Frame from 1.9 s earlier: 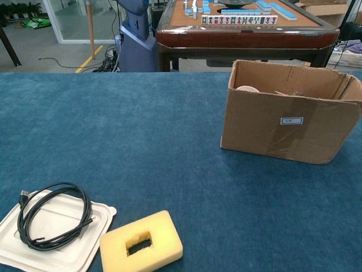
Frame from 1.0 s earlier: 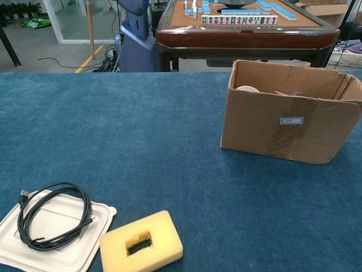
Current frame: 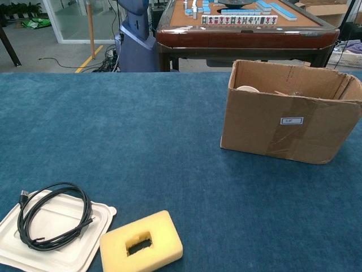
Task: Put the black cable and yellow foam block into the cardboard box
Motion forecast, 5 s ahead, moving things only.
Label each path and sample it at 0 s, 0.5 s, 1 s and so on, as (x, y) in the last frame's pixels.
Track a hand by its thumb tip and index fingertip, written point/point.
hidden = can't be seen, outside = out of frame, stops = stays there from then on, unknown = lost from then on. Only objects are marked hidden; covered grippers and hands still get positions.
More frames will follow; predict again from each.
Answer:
brown cardboard box: (290, 110) (290, 110) (259, 109) (217, 107) (168, 108) (124, 113) (97, 115) (94, 115) stops
right robot hand: outside (352, 152)/(357, 94) (316, 147)/(321, 92) (273, 142)/(275, 91) (225, 141)/(224, 92) (184, 151)/(184, 101) (163, 153)/(163, 103) (220, 123)/(210, 64) (337, 98)/(315, 28) outside outside

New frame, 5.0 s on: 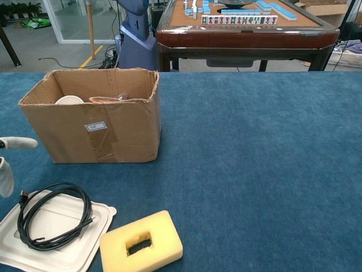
white container lid: (52, 233) (52, 233) (52, 233) (52, 233) (52, 233) (55, 232) (57, 231) (59, 230) (60, 229) stops
left robot hand: (0, 232)/(6, 196) (0, 245)/(15, 209) (0, 252)/(17, 218) (4, 255)/(24, 219) (8, 257)/(29, 222) (13, 256)/(29, 226) (19, 253)/(34, 226) (24, 252)/(38, 226) (26, 251)/(39, 228) stops

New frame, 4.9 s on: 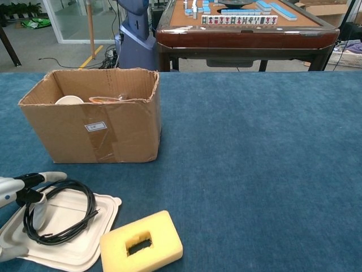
coiled black cable: (59, 212) (58, 210) (59, 206) (61, 196) (54, 181) (27, 166) (5, 125) (11, 80) (47, 77) (85, 77) (103, 86)
white container lid: (60, 228) (61, 222) (63, 218) stops
left robot hand: (27, 250)/(37, 228) (30, 244)/(33, 226) (32, 233)/(33, 223) (35, 219)/(34, 212) (27, 205)/(26, 197) (8, 193)/(8, 183) (0, 150)/(0, 139) (0, 104)/(0, 92) (19, 94)/(19, 83) (56, 87)/(57, 78) (74, 77)/(81, 69)

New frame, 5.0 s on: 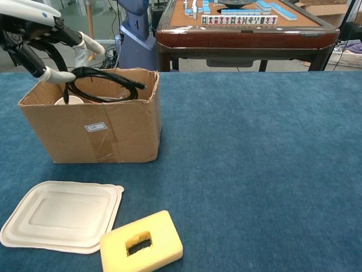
coiled black cable: (103, 86) (107, 97) stops
left robot hand: (74, 77)/(81, 69) (61, 67)/(87, 45) (38, 72)/(52, 50) (20, 82)/(25, 61) (27, 113)/(37, 94) (44, 111)/(64, 66) (66, 104)/(87, 42) (80, 102)/(98, 43) (81, 89)/(94, 32) (79, 94)/(96, 37) (85, 101)/(105, 45)

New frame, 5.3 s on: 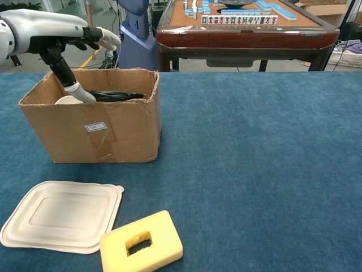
left robot hand: (94, 101)/(115, 49) (98, 87)/(113, 37) (56, 99)/(84, 39) (10, 143)/(52, 77) (0, 215)/(63, 146) (3, 263)/(86, 198) (19, 271)/(106, 222) (40, 271)/(122, 238) (57, 271)/(127, 247) (72, 271)/(131, 248) (76, 271)/(124, 249)

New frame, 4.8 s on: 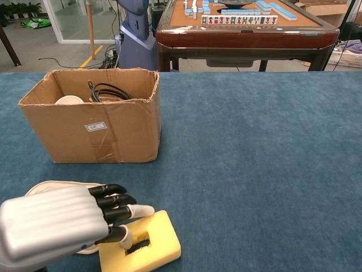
yellow foam block: (139, 245) (132, 245) (122, 246) (101, 246) (60, 241) (22, 222) (1, 220) stops
white container lid: (63, 217) (61, 216) (55, 213) (46, 207) (27, 195) (12, 182) (5, 177) stops
left robot hand: (76, 271)/(128, 248) (75, 270)/(119, 250) (72, 264)/(108, 252) (58, 257)/(87, 252) (25, 247)/(47, 243) (3, 227)/(6, 220) (0, 210)/(16, 171) (0, 212)/(30, 168) (0, 222)/(31, 179) (0, 228)/(34, 187) (0, 232)/(31, 194)

